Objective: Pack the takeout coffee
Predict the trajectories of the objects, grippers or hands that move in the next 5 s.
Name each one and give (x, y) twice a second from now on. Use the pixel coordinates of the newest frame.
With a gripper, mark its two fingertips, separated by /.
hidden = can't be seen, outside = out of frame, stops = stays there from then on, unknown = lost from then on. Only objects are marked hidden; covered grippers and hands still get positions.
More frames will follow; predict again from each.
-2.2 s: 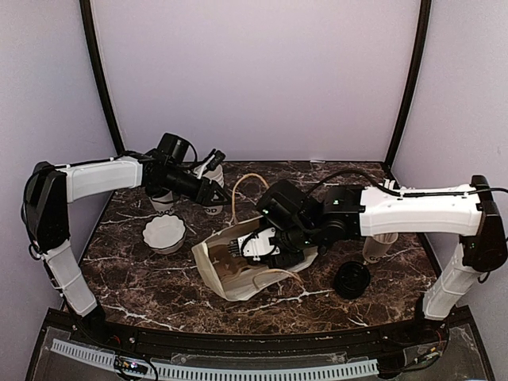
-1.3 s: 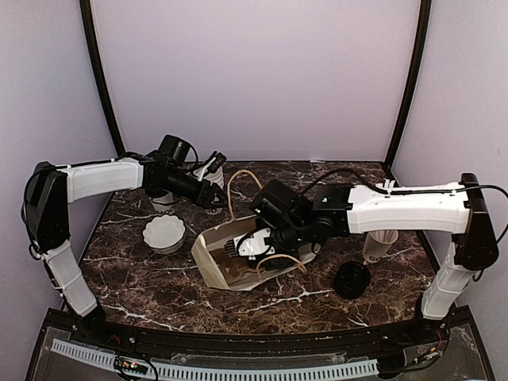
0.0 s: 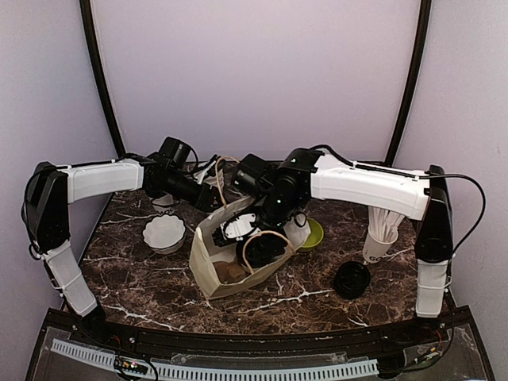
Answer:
cream paper bag with handles: (245, 248) (246, 250) (252, 259) (257, 273) (261, 283) (261, 283) (261, 282) (262, 275) (263, 274) (259, 264) (257, 256)
brown cardboard cup carrier: (243, 264) (244, 265) (250, 268) (257, 273) (258, 280) (258, 280) (258, 279) (259, 274) (261, 274) (257, 268) (256, 266)
white coffee cup with black lid: (259, 253) (260, 254) (263, 260) (267, 270) (274, 279) (274, 279) (274, 279) (275, 275) (276, 274) (275, 268) (271, 262)
robot's left gripper: (223, 206)/(230, 209) (222, 206)/(230, 209) (222, 205)/(229, 209) (221, 203)/(229, 207) (220, 201)/(228, 204) (224, 204)/(232, 207) (229, 213)/(237, 215) (244, 242)/(251, 245) (245, 241)/(252, 244) (241, 240)/(248, 243) (214, 219)/(223, 221)
robot's right gripper: (259, 265)/(251, 241) (258, 266)/(251, 243) (264, 273)/(257, 247) (273, 280)/(268, 253) (278, 289)/(273, 260) (279, 288)/(273, 260) (278, 285)/(273, 257) (280, 281)/(274, 253) (280, 278)/(274, 250) (275, 274)/(270, 247) (272, 273)/(265, 242)

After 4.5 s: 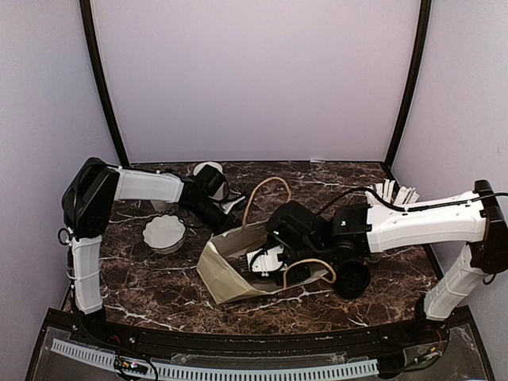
cream paper bag with handles: (259, 263) (256, 256) (255, 251) (252, 251) (250, 251) (257, 252) (266, 254) (268, 255) (268, 256) (268, 255) (266, 252)
white coffee cup with black lid: (275, 268) (271, 262) (268, 256) (265, 254) (262, 251) (269, 252) (278, 254) (282, 260) stops
robot's left gripper: (241, 240)/(248, 243) (214, 219)/(223, 221) (206, 213)/(216, 216) (197, 177)/(206, 182) (210, 202)/(216, 211) (212, 203)/(221, 209) (220, 197)/(223, 199) (230, 175)/(241, 184) (250, 175)/(258, 184) (226, 147)/(236, 162) (256, 180)/(258, 183)
robot's right gripper: (275, 274)/(270, 247) (272, 273)/(265, 242) (272, 268)/(265, 232) (274, 267)/(267, 231) (265, 260)/(259, 224) (263, 256)/(257, 220) (266, 248)/(253, 208) (268, 237)/(252, 195) (283, 201)/(267, 152) (314, 157)/(312, 114) (323, 154)/(326, 116)

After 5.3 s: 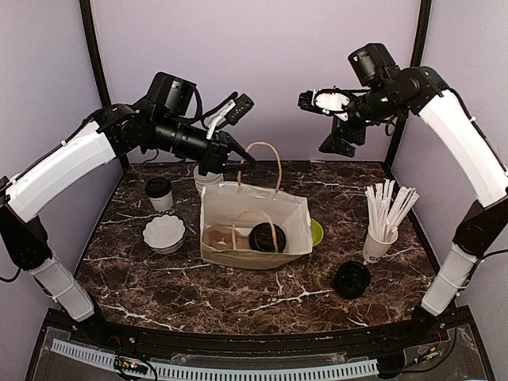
cream paper bag with handles: (254, 226) (249, 261) (244, 242) (226, 221) (221, 217) stops
brown cardboard cup carrier: (240, 240) (232, 254) (229, 249) hidden hidden hidden hidden hidden hidden hidden hidden
white coffee cup with black lid: (265, 238) (256, 249) (251, 240) hidden hidden hidden hidden hidden hidden hidden hidden
robot's left gripper: (255, 165)/(255, 165) (243, 219)/(243, 220) (238, 190)/(239, 191) (215, 153)/(227, 164) (135, 115)/(162, 128) (146, 170)/(168, 170) (148, 180)/(170, 179) (147, 182)/(168, 181) (147, 184)/(167, 184) (148, 183)/(170, 184) (151, 184)/(172, 186)
robot's right gripper: (321, 150)/(327, 115) (313, 162)/(316, 128) (312, 173)/(311, 139) (311, 177)/(309, 144) (311, 186)/(308, 153) (312, 204)/(308, 174) (312, 206)/(308, 176) stops

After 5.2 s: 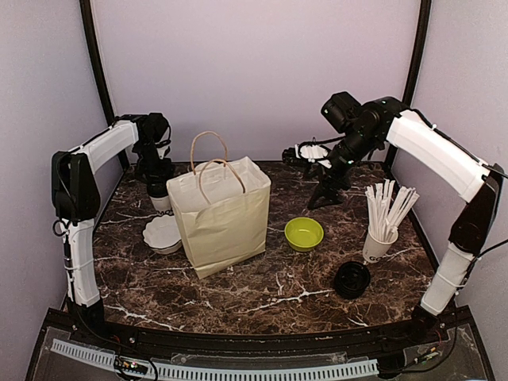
cream paper bag with handles: (221, 217) (221, 217) (221, 217) (221, 217) (224, 218) (227, 221) (230, 224) (231, 229) (224, 243) (224, 247) (226, 241)
brown cardboard cup carrier: hidden hidden hidden hidden hidden hidden hidden (227, 244) (226, 256) (225, 259) (230, 247)
white coffee cup with black lid: hidden hidden hidden hidden (240, 224) (242, 226) (245, 228) (246, 233) (241, 258) (237, 263) (242, 250)
white coffee cup with black lid: (160, 195) (158, 192) (153, 173) (148, 150) (159, 142) (169, 152) (178, 168) (186, 184) (192, 195) (198, 206) (204, 213)
robot's left gripper: (149, 184)/(171, 187) (150, 182)/(169, 185) (129, 152)/(150, 153) (123, 139)/(143, 140) (135, 133)/(152, 135) (140, 135)/(153, 139) (141, 152)/(149, 157) (157, 166)/(164, 174) (164, 177)/(175, 188) (181, 192)/(195, 212) (178, 189)/(194, 211)
robot's right gripper: (309, 208)/(305, 179) (292, 182)/(289, 153) (238, 151)/(242, 132) (212, 149)/(214, 141) (222, 146)/(222, 146) (229, 164)/(229, 163) (235, 156)/(235, 156) (224, 173)/(224, 172) (213, 171)/(213, 170) (211, 181)/(211, 181) (222, 144)/(222, 144)

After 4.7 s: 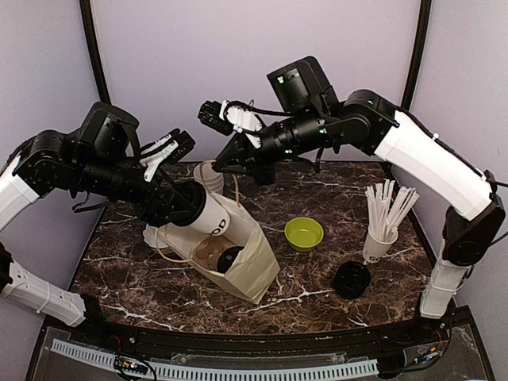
cream paper bag with handles: (225, 248) (226, 236) (230, 245) (233, 261) (231, 265) (230, 265) (230, 267) (228, 274) (225, 277) stops
brown cardboard cup carrier: (225, 260) (233, 238) (238, 239) (242, 250) (242, 254) (243, 254) (244, 258) (243, 263) (240, 266) stops
white coffee cup with black lid: (236, 264) (246, 241) (252, 243) (254, 257) (255, 261) (255, 261) (256, 265) (255, 270) (251, 275) (249, 278) (249, 279)
white coffee cup with black lid: (200, 210) (207, 215) (211, 227) (213, 242) (211, 250) (212, 252) (214, 254) (213, 259) (211, 263) stops
robot's left gripper: (179, 189)/(193, 210) (183, 192)/(199, 213) (196, 203)/(212, 232) (205, 227)/(215, 263) (205, 240)/(208, 275) (213, 235)/(213, 267) (215, 239)/(213, 270) (216, 245)/(212, 275) (215, 248)/(212, 278) stops
robot's right gripper: (215, 167)/(215, 166) (219, 159)/(219, 158) (214, 197)/(214, 196) (222, 203)/(222, 203) (223, 208)/(223, 207) (224, 215)/(224, 214) (224, 213)/(224, 213) (217, 219)/(217, 219) (209, 227)/(209, 227) (208, 234)/(204, 222) (248, 162)/(247, 140)

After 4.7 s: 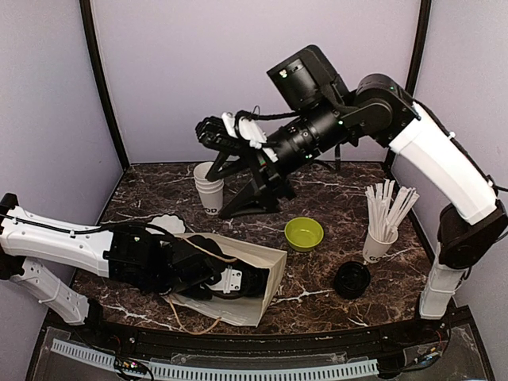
cream paper bag with handles: (224, 279) (224, 279) (224, 279) (224, 280) (223, 286) (224, 285) (233, 259) (249, 238) (249, 236) (243, 239) (237, 244)
white coffee cup with black lid: (249, 279) (249, 279) (249, 279) (249, 280) (247, 285) (248, 287) (261, 266) (271, 246) (272, 244) (266, 247) (263, 253)
white coffee cup with black lid: (209, 266) (209, 266) (209, 266) (209, 266) hidden hidden hidden (230, 240) (232, 239) (226, 244) (223, 250)
robot's left gripper: (216, 251)/(213, 280) (215, 251)/(213, 280) (214, 250)/(213, 280) (214, 250)/(213, 279) (214, 253)/(213, 282) (217, 257)/(214, 287) (222, 247)/(221, 276) (242, 232)/(245, 257) (243, 227)/(249, 251) (235, 203)/(247, 237) (233, 177)/(247, 212)
robot's right gripper: (220, 216)/(210, 179) (252, 183)/(253, 176) (251, 229)/(252, 226) (235, 248)/(237, 246) (234, 264)/(234, 263) (237, 246)/(239, 244) (259, 178)/(262, 173) (280, 172)/(280, 164) (296, 172)/(294, 163) (296, 165)/(294, 155) (317, 163)/(319, 153)

